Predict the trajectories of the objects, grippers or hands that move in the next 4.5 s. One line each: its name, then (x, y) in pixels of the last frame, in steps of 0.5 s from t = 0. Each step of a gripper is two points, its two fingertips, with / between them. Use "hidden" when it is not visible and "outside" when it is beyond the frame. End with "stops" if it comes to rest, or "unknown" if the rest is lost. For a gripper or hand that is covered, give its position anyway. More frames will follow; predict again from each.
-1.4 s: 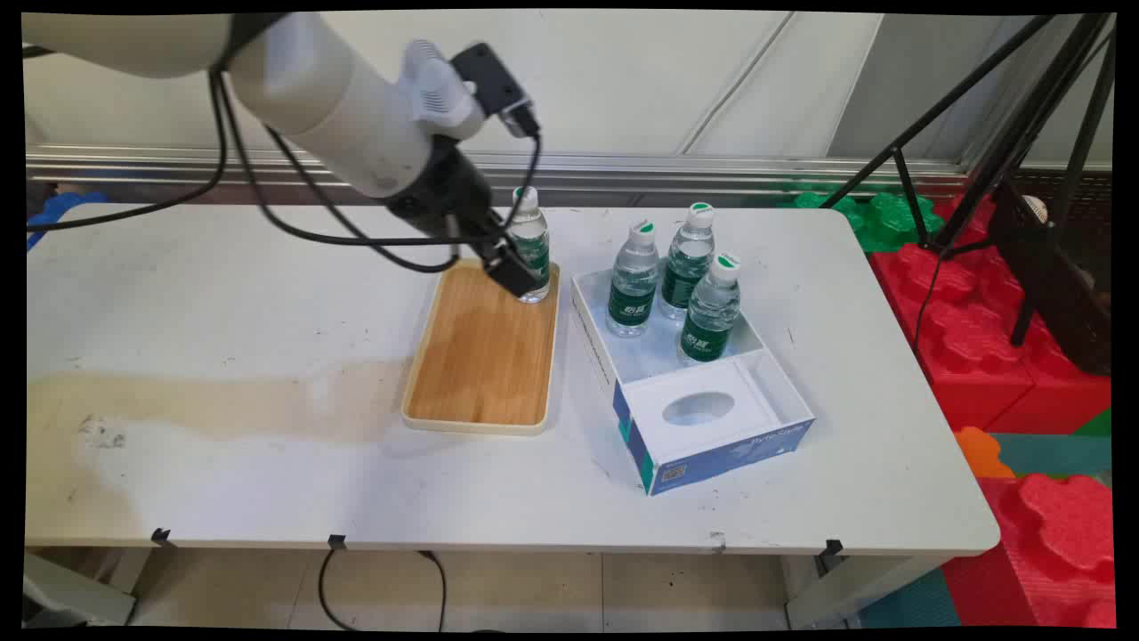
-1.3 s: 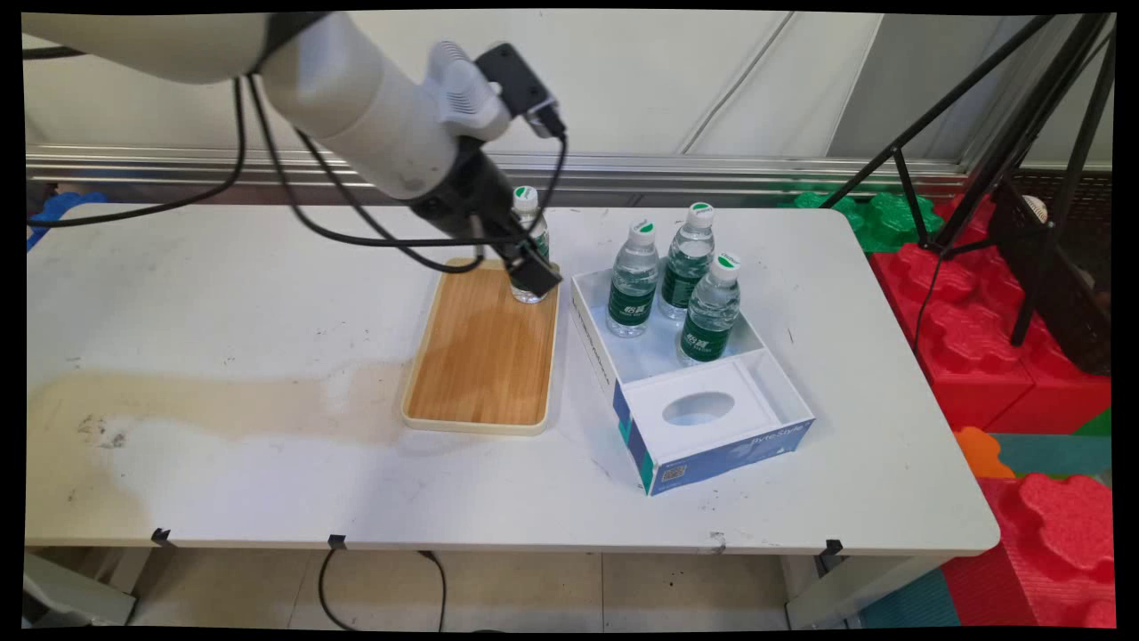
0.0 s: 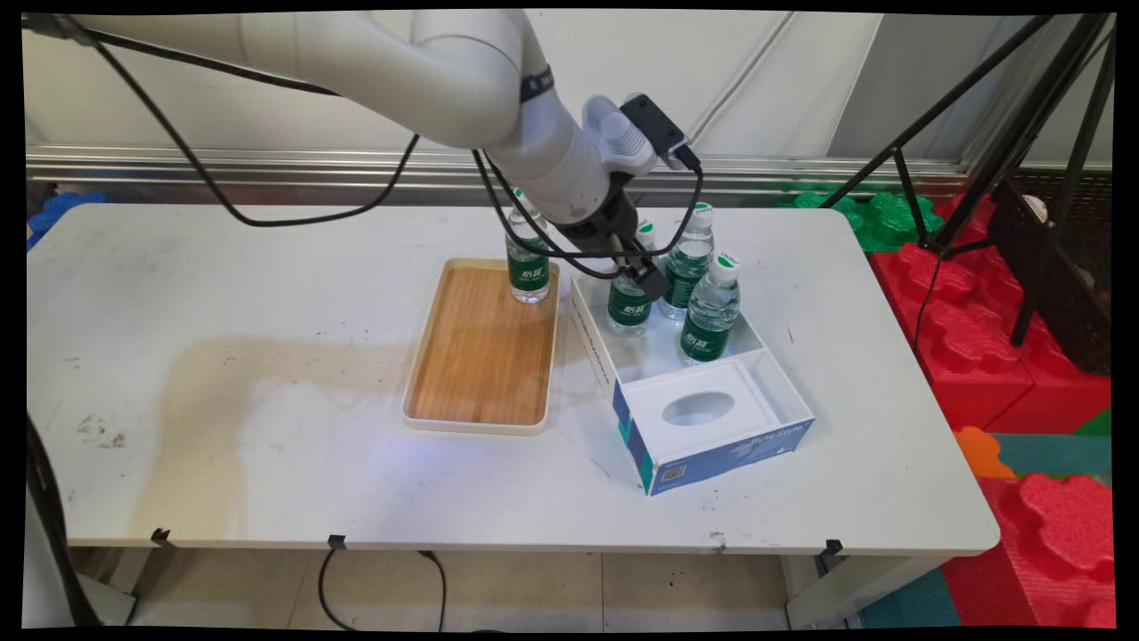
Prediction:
water bottle with green label: (634, 281) (634, 280) (637, 276) (644, 248) (606, 217) (509, 227) (450, 229) (448, 226) (465, 240) (475, 260)
black robot gripper: (658, 292)/(648, 255) (670, 292)/(651, 255) (664, 278)/(651, 256) (674, 248)/(660, 226) (635, 219)/(624, 197) (531, 229)/(527, 205) (471, 233)/(472, 209) (467, 229)/(469, 207) (483, 244)/(485, 223) (492, 264)/(494, 243)

